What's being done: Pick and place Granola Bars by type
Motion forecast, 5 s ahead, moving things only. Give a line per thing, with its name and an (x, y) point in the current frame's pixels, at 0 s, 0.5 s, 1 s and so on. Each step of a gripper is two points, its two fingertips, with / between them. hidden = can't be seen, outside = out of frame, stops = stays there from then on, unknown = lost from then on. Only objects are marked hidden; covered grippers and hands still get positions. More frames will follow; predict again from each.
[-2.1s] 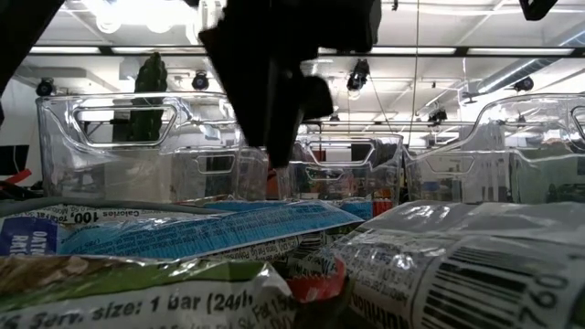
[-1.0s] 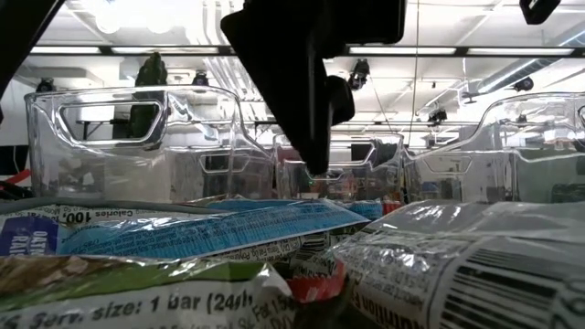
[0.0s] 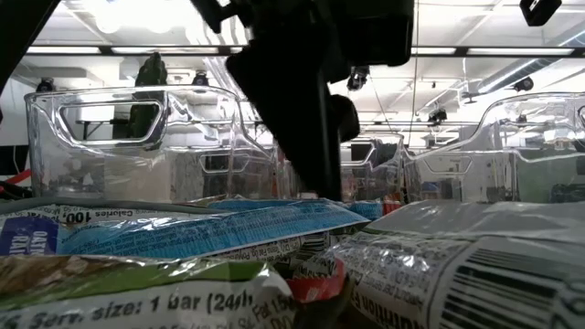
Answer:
blue granola bar: (302, 213) (302, 213) (302, 213) (329, 190) (317, 134) (288, 69) (236, 54) (191, 94) (193, 115) (191, 127) (183, 127)
left gripper: (333, 202)/(316, 194) (296, 210)/(301, 203) (272, 228)/(291, 218) (307, 205)/(312, 197) (302, 146)/(305, 142) (280, 78)/(283, 75) (230, 63)/(233, 61) (180, 105)/(185, 103) (182, 125)/(187, 123) (181, 138)/(186, 135) (176, 139)/(181, 136)

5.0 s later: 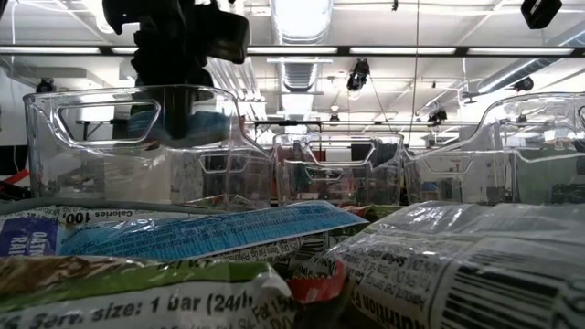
blue granola bar: (183, 127) (174, 176) (169, 205) stops
left gripper: (176, 139)/(181, 136) (176, 139)/(181, 137) (173, 137)/(178, 136) (171, 128)/(177, 130) (176, 121)/(181, 124) outside outside outside outside outside outside

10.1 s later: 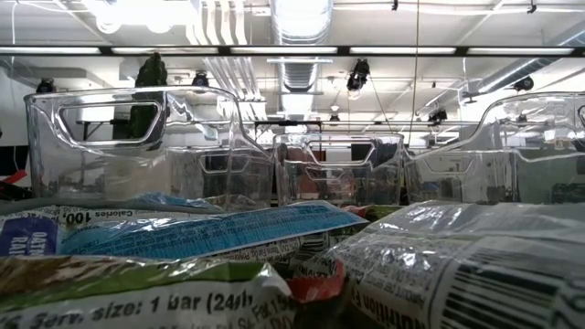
right gripper: outside outside outside (363, 37)/(368, 36) (367, 81)/(371, 80) (396, 113)/(400, 111) (358, 111)/(363, 109) (384, 148)/(388, 148) (356, 185)/(396, 200) (371, 221)/(405, 217) (376, 228)/(403, 223)

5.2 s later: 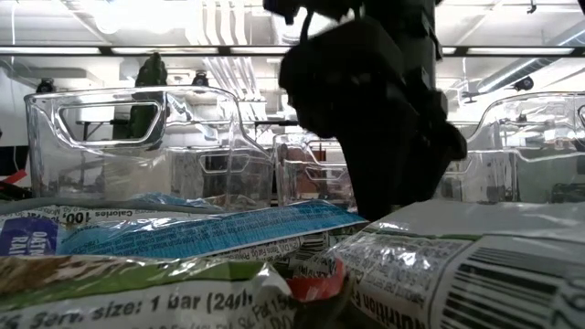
green and red granola bar: (400, 218) hidden (407, 135) (279, 13) (243, 29) (210, 40) (191, 20) (151, 122) (167, 196) (174, 205) (174, 205)
right gripper: (378, 230)/(402, 225) (389, 236)/(399, 230) (370, 151)/(384, 146) (256, 18)/(277, 9) (224, 33)/(249, 27) (203, 28)/(215, 41) (179, 9)/(188, 27) (166, 0)/(171, 19) outside outside outside

